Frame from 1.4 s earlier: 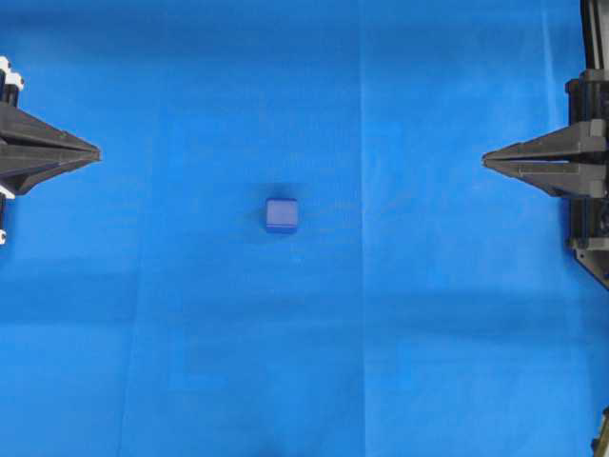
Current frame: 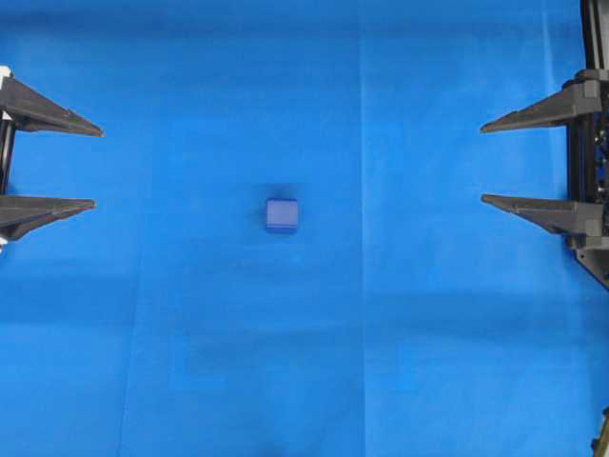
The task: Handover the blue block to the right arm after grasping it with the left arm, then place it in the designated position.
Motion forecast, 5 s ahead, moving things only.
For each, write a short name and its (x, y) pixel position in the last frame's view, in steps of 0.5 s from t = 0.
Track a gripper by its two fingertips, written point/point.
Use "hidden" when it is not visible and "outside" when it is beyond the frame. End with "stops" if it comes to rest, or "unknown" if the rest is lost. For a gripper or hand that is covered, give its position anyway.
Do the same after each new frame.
robot's left gripper: (98, 122)/(83, 212) (123, 119)/(112, 208) (212, 113)/(209, 199) (286, 101)/(289, 186) (300, 112)/(303, 193) (303, 145)/(303, 221) (297, 155)/(297, 229) (297, 155)/(297, 229) (297, 155)/(297, 229) (297, 155)/(297, 230) (295, 172)/(297, 240)
robot's right gripper: (494, 210)/(486, 118) (493, 209)/(486, 118) (491, 210)/(484, 119) (491, 210)/(483, 119) (490, 209)/(483, 119) (487, 210)/(480, 120) (485, 211)/(477, 122) stops

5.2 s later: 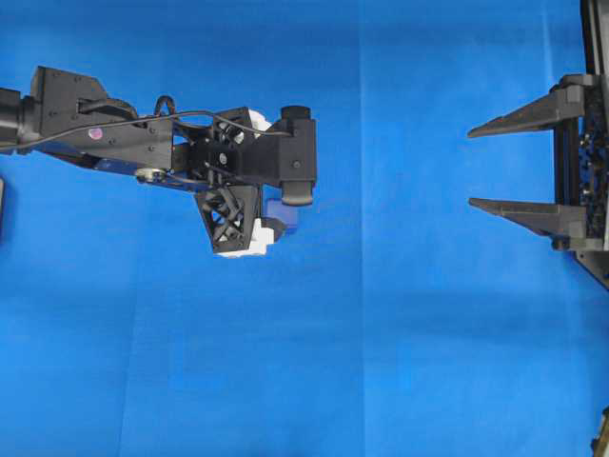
blue block: (282, 215) (282, 215) (281, 215) (281, 213) (279, 211) (274, 197) (269, 183) (265, 175) stops
robot's left gripper: (293, 176)/(295, 242) (294, 187)/(298, 248) (285, 194)/(289, 252) (290, 208)/(292, 239) (287, 211)/(288, 243) (280, 197)/(282, 232) (283, 175)/(284, 215) (281, 164)/(281, 206) stops

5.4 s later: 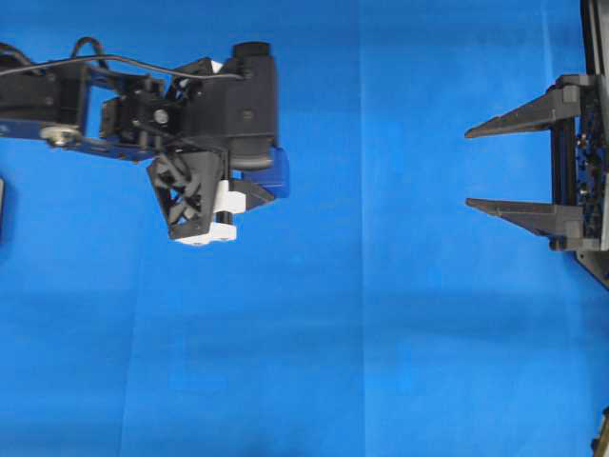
blue block: (265, 172) (245, 166) (229, 163) stops
robot's left gripper: (281, 163)/(282, 205) (259, 150)/(257, 196) (241, 146)/(239, 192) stops
robot's right gripper: (477, 213)/(470, 124) (477, 213)/(470, 124) (477, 213)/(470, 125) (475, 216)/(469, 126) (470, 208)/(471, 118) (458, 215)/(457, 148) (451, 210)/(449, 159) (451, 210)/(449, 158) (450, 209)/(449, 158) (446, 208)/(445, 156) (372, 206)/(357, 159)

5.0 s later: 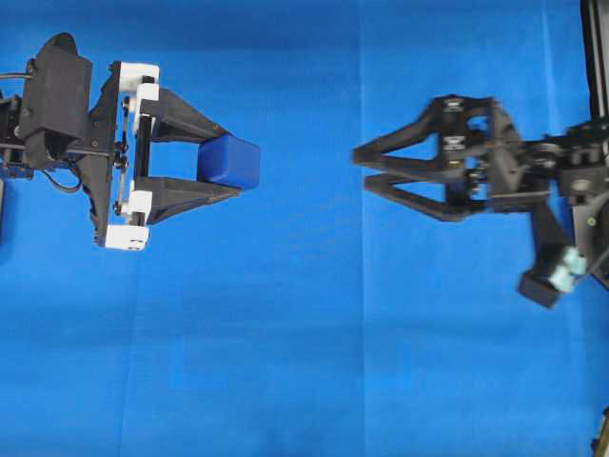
blue block: (228, 163) (228, 163) (228, 163) (228, 168) (227, 172) (229, 172) (236, 173) (324, 163) (381, 146) (391, 144) (400, 143)
robot's left gripper: (242, 145)/(240, 191) (241, 146)/(240, 191) (241, 145)/(239, 191) (241, 152)/(239, 198) (241, 155)/(238, 200) (242, 132)/(238, 215) (242, 129)/(238, 215) (236, 126)/(231, 213) stops
robot's right gripper: (372, 206)/(357, 159) (277, 207)/(245, 163) (235, 206)/(198, 162) (229, 178)/(211, 157) (229, 179)/(210, 156) (228, 179)/(210, 156) (235, 181)/(217, 158) (320, 172)/(307, 147) (381, 153)/(372, 126) (383, 160)/(374, 129) (397, 169)/(395, 124)

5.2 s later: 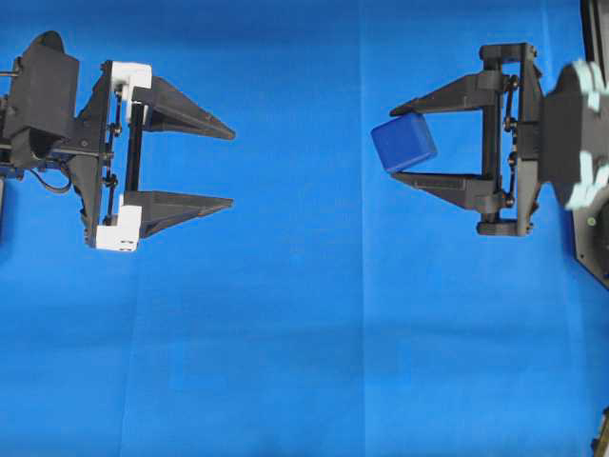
blue block: (403, 142) (406, 140) (406, 139) (407, 139) (408, 139) (418, 148) (421, 152) (412, 158) (367, 181) (324, 195) (289, 205)
robot's right gripper: (396, 169)/(397, 125) (397, 168)/(400, 126) (397, 168)/(400, 126) (397, 168)/(400, 125) (398, 167)/(401, 124) (406, 174)/(411, 133) (413, 178)/(418, 138) (406, 184)/(411, 146) (361, 208)/(365, 172) (317, 217)/(320, 184) (279, 232)/(283, 202)

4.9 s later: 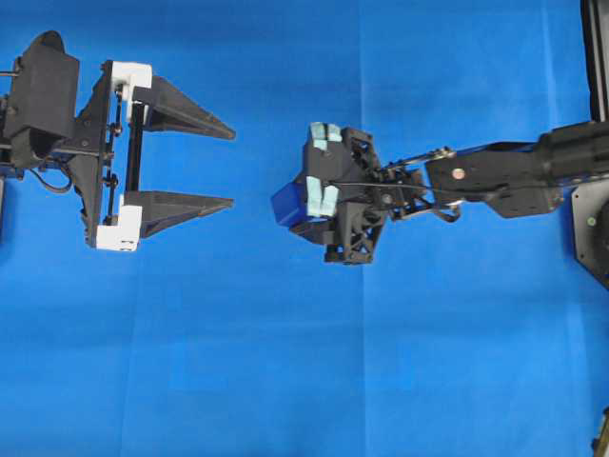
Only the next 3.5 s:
blue block: (293, 204) (281, 208) (280, 208) (300, 217) stops
robot's right gripper: (289, 229)/(292, 199) (273, 236)/(278, 208) (272, 235)/(278, 207) (269, 247)/(280, 201) (288, 226)/(300, 175) (354, 186)/(368, 127) (410, 168)/(422, 106) (413, 167)/(420, 102)

